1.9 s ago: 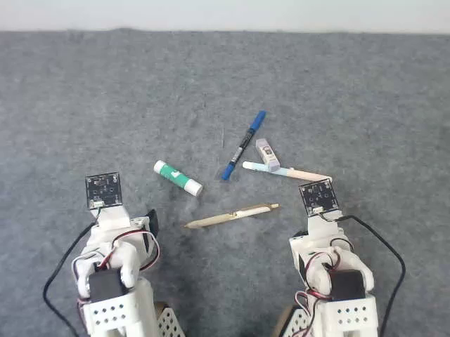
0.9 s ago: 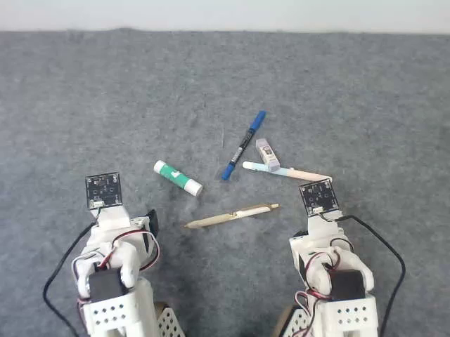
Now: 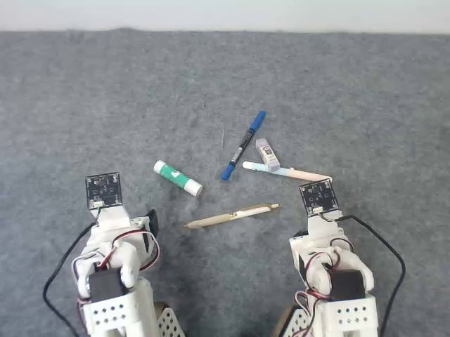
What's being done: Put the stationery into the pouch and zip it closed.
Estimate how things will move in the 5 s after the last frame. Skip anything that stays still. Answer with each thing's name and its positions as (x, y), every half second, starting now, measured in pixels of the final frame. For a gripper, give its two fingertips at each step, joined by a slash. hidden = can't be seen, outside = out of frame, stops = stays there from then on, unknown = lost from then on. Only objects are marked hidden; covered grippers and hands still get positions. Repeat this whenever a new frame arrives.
translucent white zip pouch: hidden hidden hidden (48, 256) (227, 157) stops
lilac eraser: (268, 155) (268, 155) (268, 155) (269, 154) (277, 150) (293, 146) stops
left gripper: (127, 214)/(154, 210) (127, 214)/(154, 210) (127, 214)/(154, 210) (127, 214)/(154, 210) (127, 214)/(154, 210) (128, 214)/(155, 210) (133, 212)/(162, 210) (136, 211)/(166, 210) stops
right gripper: (303, 230)/(318, 226) (303, 230)/(318, 226) (303, 230)/(318, 226) (303, 230)/(318, 226) (303, 230)/(318, 226) (303, 230)/(318, 226) (305, 229)/(320, 225) (321, 215)/(335, 213) (328, 199)/(345, 195) (288, 201)/(308, 192) (254, 208)/(275, 195)

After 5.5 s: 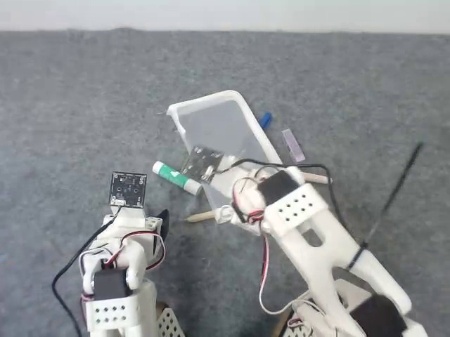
translucent white zip pouch: (229, 154) (230, 154) (231, 155) (228, 149) (228, 143) (228, 141) (224, 136) (212, 140) (207, 143) (203, 144) (199, 143)
left gripper: (139, 209)/(167, 209) (139, 209)/(167, 209) (137, 209)/(165, 209) (121, 201)/(170, 195) (129, 182)/(193, 188) (140, 169)/(202, 178) (146, 164)/(192, 173) (148, 164)/(164, 168) (147, 165)/(153, 167) (142, 166)/(148, 168) (136, 167)/(148, 168)
right gripper: (237, 215)/(258, 198) (239, 214)/(251, 204) (239, 211)/(246, 204) (227, 196)/(234, 190) (225, 184)/(232, 177) (224, 180)/(231, 174) (218, 190)/(225, 183) (216, 193)/(223, 187) (223, 187)/(230, 181) (234, 178)/(240, 173) (243, 173)/(249, 168)

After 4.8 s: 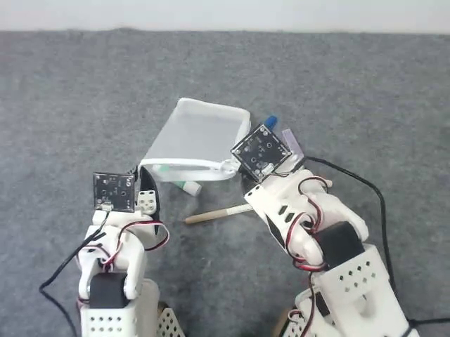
translucent white zip pouch: (198, 143) (201, 143) (204, 144) (217, 157) (217, 161) (213, 165) (203, 166) (193, 167) (182, 166) (175, 160) (170, 148)
left gripper: (137, 166)/(142, 167) (134, 168)/(159, 168) (131, 171)/(176, 170) (132, 171)/(177, 174) (136, 173)/(175, 179) (146, 176)/(169, 186) (144, 179)/(160, 187) (142, 181)/(152, 187) (134, 175)/(141, 179) (124, 158)/(131, 161) (117, 139)/(123, 141)
right gripper: (243, 171)/(250, 166) (243, 175)/(249, 170) (242, 179)/(249, 174) (248, 197)/(262, 183) (243, 208)/(261, 190) (239, 212)/(256, 194) (248, 199)/(268, 182) (258, 186)/(281, 170) (270, 175)/(295, 163) (281, 165)/(307, 158) (287, 156)/(313, 151)

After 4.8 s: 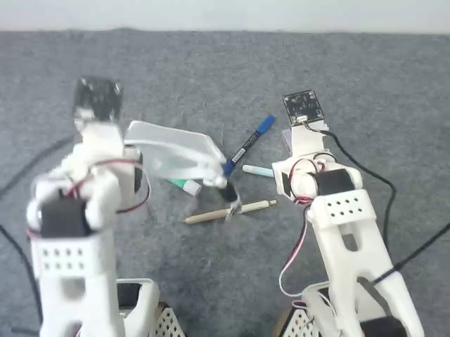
translucent white zip pouch: (176, 153) (162, 140) (155, 140) (140, 136) stops
lilac eraser: (293, 146) (293, 146) (293, 146) (293, 146) (293, 146) hidden hidden (290, 152) (287, 155) hidden hidden
left gripper: (121, 143)/(127, 145) (110, 133)/(117, 133) (106, 135)/(113, 135) (95, 136)/(102, 134) (93, 136)/(99, 134) (93, 136)/(99, 134) (93, 136)/(99, 134) (94, 138)/(100, 136) stops
right gripper: (285, 159)/(311, 153) (290, 152)/(316, 148) (286, 138)/(312, 135) (282, 139)/(306, 135) (279, 145)/(303, 139) (281, 148)/(303, 142) (282, 150)/(303, 144) (284, 149)/(298, 145) (280, 151)/(293, 148) (260, 147)/(273, 144) (229, 137)/(245, 134)

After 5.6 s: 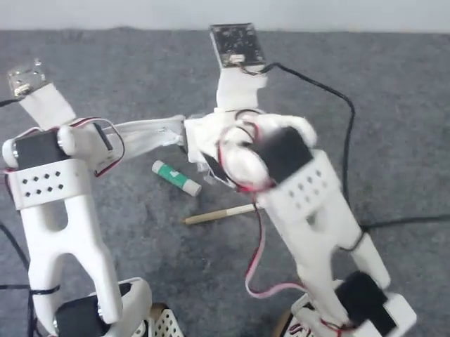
lilac eraser: hidden (195, 101) (183, 103) (175, 102) (154, 101) (148, 112) (142, 123) (136, 132) (133, 138) (131, 139) (130, 140)
right gripper: (193, 125)/(210, 122) (183, 101)/(206, 100) (171, 104)/(193, 102) (162, 102)/(185, 99) (141, 101)/(163, 95) (135, 112)/(153, 103) (128, 123)/(143, 111) (126, 131)/(140, 115) (133, 136)/(152, 114) (150, 136)/(173, 120) (171, 130)/(197, 120)

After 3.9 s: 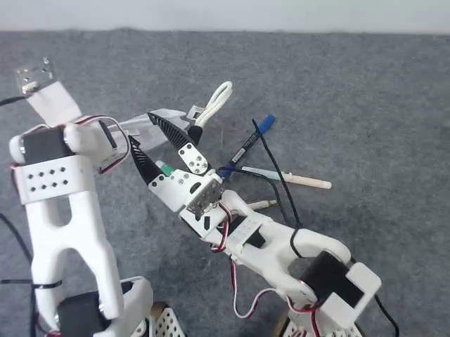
translucent white zip pouch: (143, 133) (142, 134) (140, 136) (138, 136) (134, 137) stops
lilac eraser: (134, 138) (132, 139) (130, 140) (129, 140) (125, 141) stops
blue and black marker: (247, 147) (247, 147) (247, 147) (247, 147) (247, 147) (247, 147) (247, 147) (247, 147) (248, 149) (232, 143) (232, 140)
left gripper: (103, 133)/(110, 132) (101, 134)/(107, 132) (98, 134)/(104, 133) (96, 135)/(102, 134) (91, 136)/(98, 135) stops
right gripper: (129, 136)/(148, 113) (146, 136)/(168, 119) (163, 136)/(189, 124) (202, 112)/(226, 106) (229, 111)/(253, 109) (242, 117)/(265, 116) (249, 124)/(270, 123) (253, 130)/(267, 131) (253, 127)/(262, 129) (233, 117)/(242, 118) (232, 112)/(241, 114)

